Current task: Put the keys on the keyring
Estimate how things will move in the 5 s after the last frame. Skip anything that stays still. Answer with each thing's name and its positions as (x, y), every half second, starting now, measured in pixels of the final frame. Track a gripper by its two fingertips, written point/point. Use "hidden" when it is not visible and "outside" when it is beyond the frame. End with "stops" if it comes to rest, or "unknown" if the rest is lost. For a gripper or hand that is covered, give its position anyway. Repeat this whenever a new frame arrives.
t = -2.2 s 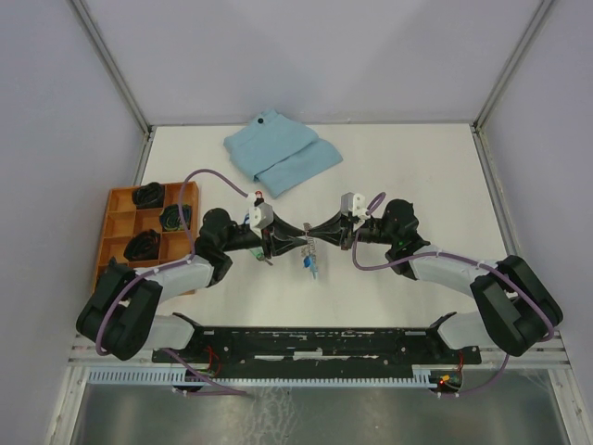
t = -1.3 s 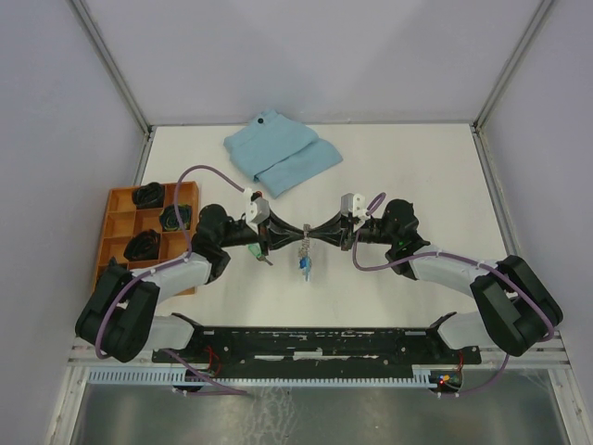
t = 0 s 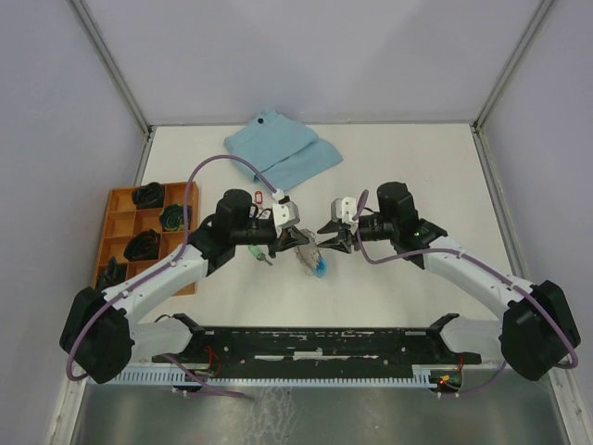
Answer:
robot's left gripper: (309, 241)/(309, 241) (309, 241)/(309, 241) (310, 243)/(310, 243) (310, 242)/(310, 242) (311, 243)/(311, 243) (302, 227)/(308, 243) (273, 210)/(291, 221) (254, 228)/(276, 232) (244, 241)/(264, 241) (238, 223)/(253, 219) (244, 207)/(252, 205)
robot's right gripper: (318, 244)/(318, 232) (315, 242)/(314, 234) (315, 243)/(314, 238) (314, 241)/(314, 240) (314, 242)/(314, 242) (317, 242)/(317, 242) (324, 237)/(324, 237) (324, 238)/(324, 238) (326, 232)/(326, 232) (327, 234)/(327, 234) (326, 237)/(326, 237)

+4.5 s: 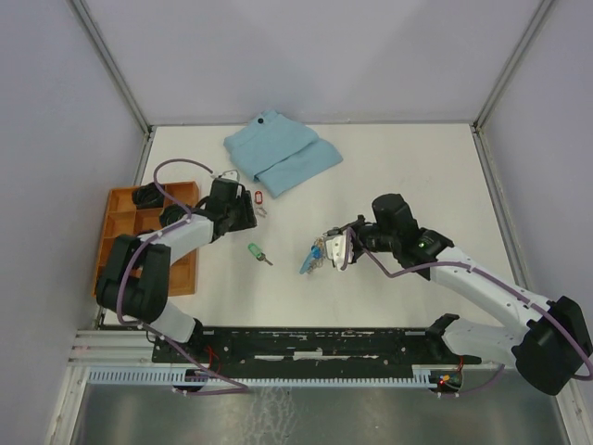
key with blue tag: hidden (249, 217) (249, 217) (250, 218) (269, 219) (271, 244) (271, 251) (275, 252) (280, 253) stops
robot's left gripper: (238, 223)/(254, 220) (243, 207)/(251, 204) (250, 211)/(253, 210) (253, 211)/(253, 211) (272, 211)/(272, 211) (270, 238)/(270, 238) (272, 238)/(276, 237) (262, 248)/(277, 246) (282, 255)/(296, 253) (272, 242)/(288, 244) (265, 240)/(280, 246)
robot's right gripper: (328, 234)/(328, 234) (326, 237)/(326, 237) (328, 241)/(328, 241) (328, 242)/(328, 242) (331, 244)/(331, 244) (332, 244)/(332, 244) (332, 244)/(332, 244) (333, 245)/(333, 245) (336, 245)/(336, 245) (343, 245)/(343, 245) (346, 243)/(346, 243)

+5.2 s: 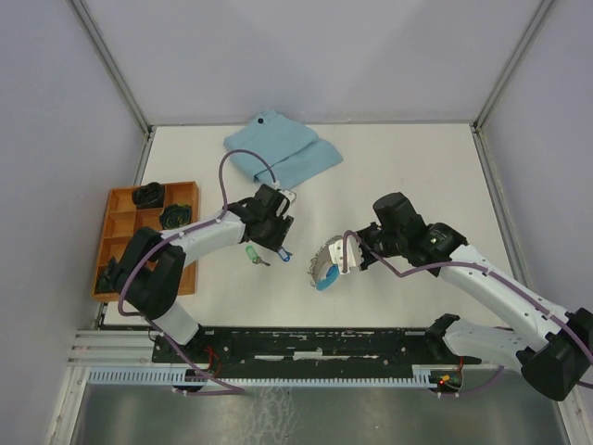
robot's left gripper: (264, 240)/(278, 246) (269, 244)/(279, 251) (274, 241)/(278, 245) (278, 241)/(283, 245) (276, 236)/(286, 244) (280, 243)/(290, 252) (282, 225)/(293, 233) (280, 235)/(286, 238) (280, 238)/(283, 239) (282, 238)/(282, 238) (280, 230)/(280, 230)

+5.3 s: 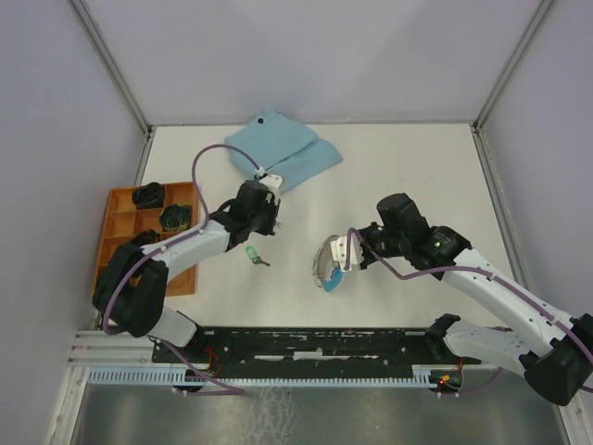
metal keyring with blue handle: (329, 262) (329, 262) (333, 257) (341, 251) stops
key with blue tag: (277, 224) (293, 224) (301, 229) (298, 243) (290, 261) (285, 268) (287, 261) (289, 257) stops
robot's left gripper: (275, 222)/(275, 222) (290, 217)/(290, 217) (298, 225)/(298, 225) (303, 235)/(303, 235) (285, 258)/(285, 258) (284, 258)/(284, 258) (287, 253)/(287, 253) (281, 242)/(289, 246) (283, 247)/(289, 250) (285, 250)/(287, 251) (287, 250)/(287, 250)
robot's right gripper: (343, 244)/(343, 244) (344, 245)/(344, 245) (339, 241)/(339, 241) (337, 234)/(337, 234) (346, 231)/(346, 231) stops

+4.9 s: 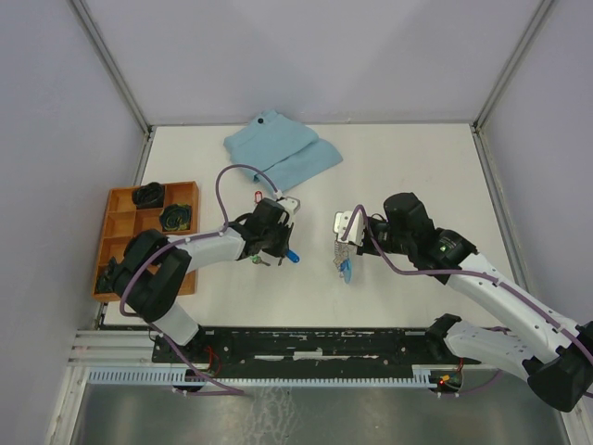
key with blue tag: (289, 257) (290, 243) (301, 236) (313, 239) (321, 242) (327, 245) stops
robot's left gripper: (287, 249)/(287, 249) (286, 247)/(286, 247) (298, 229)/(298, 229) (312, 236)/(312, 236) (320, 236)/(320, 236) (326, 243)/(326, 243) (328, 241)/(328, 241) stops

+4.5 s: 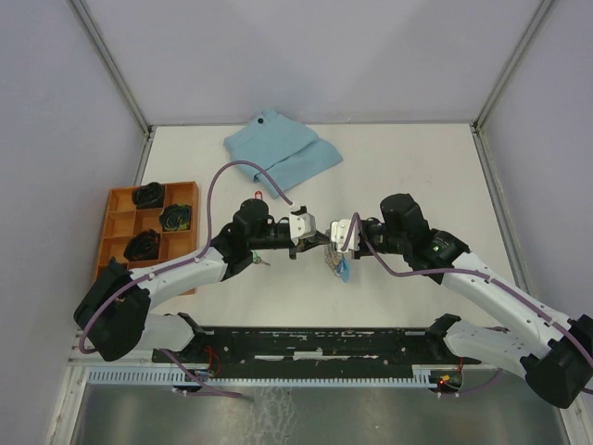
key with blue tag: (332, 246) (331, 245) (331, 245) (331, 245) (332, 245) (333, 245) (334, 245) (335, 246) (336, 250) (335, 255) (332, 259)

